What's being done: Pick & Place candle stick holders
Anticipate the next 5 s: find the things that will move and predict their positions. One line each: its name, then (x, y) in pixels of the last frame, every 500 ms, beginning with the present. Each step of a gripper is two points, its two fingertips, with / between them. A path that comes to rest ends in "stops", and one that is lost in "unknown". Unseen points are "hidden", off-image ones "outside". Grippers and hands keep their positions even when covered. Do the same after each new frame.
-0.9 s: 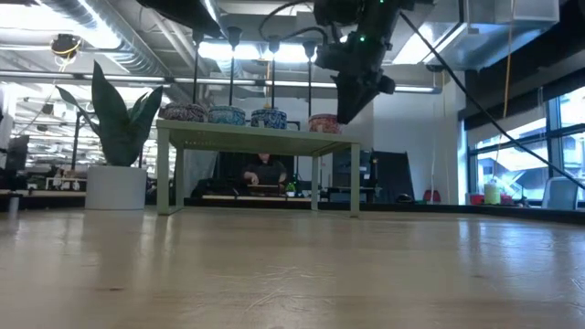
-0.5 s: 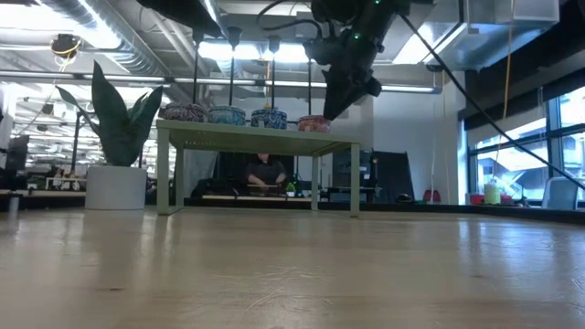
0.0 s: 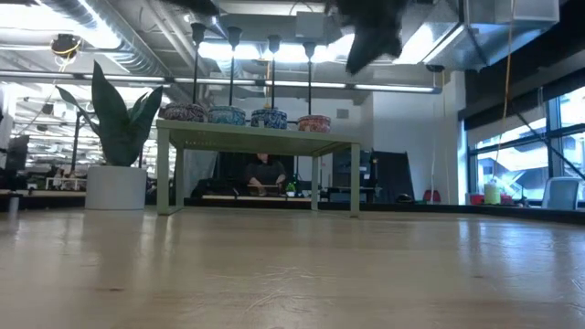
robot's left gripper: (216, 20)/(217, 19) outside (145, 16)/(142, 10) (139, 21)/(135, 15) (138, 25)/(132, 18) (140, 30)/(135, 24) (143, 38)/(139, 33) stops
robot's right gripper: (347, 76)/(349, 79) (395, 52)/(394, 55) (432, 16)/(427, 21) (467, 24)/(460, 28) (476, 41)/(470, 44) (486, 49)/(477, 52) stops

